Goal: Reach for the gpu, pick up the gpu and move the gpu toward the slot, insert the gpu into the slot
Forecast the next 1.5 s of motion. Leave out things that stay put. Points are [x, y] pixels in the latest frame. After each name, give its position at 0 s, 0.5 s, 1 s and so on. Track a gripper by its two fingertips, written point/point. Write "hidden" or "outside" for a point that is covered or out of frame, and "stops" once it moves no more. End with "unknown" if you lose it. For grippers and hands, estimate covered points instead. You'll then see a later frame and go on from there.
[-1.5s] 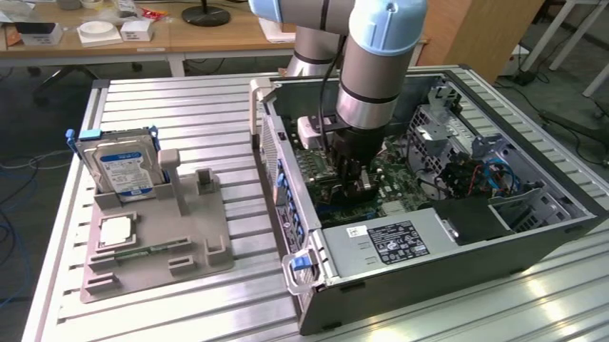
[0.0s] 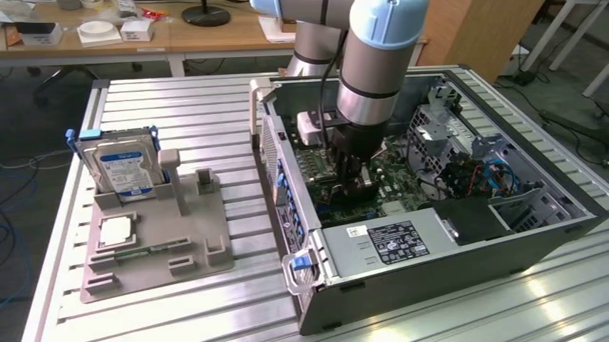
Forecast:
gripper: [340, 189]/[344, 200] [342, 182]/[347, 193] [343, 180]/[348, 190] [345, 184]/[346, 186]

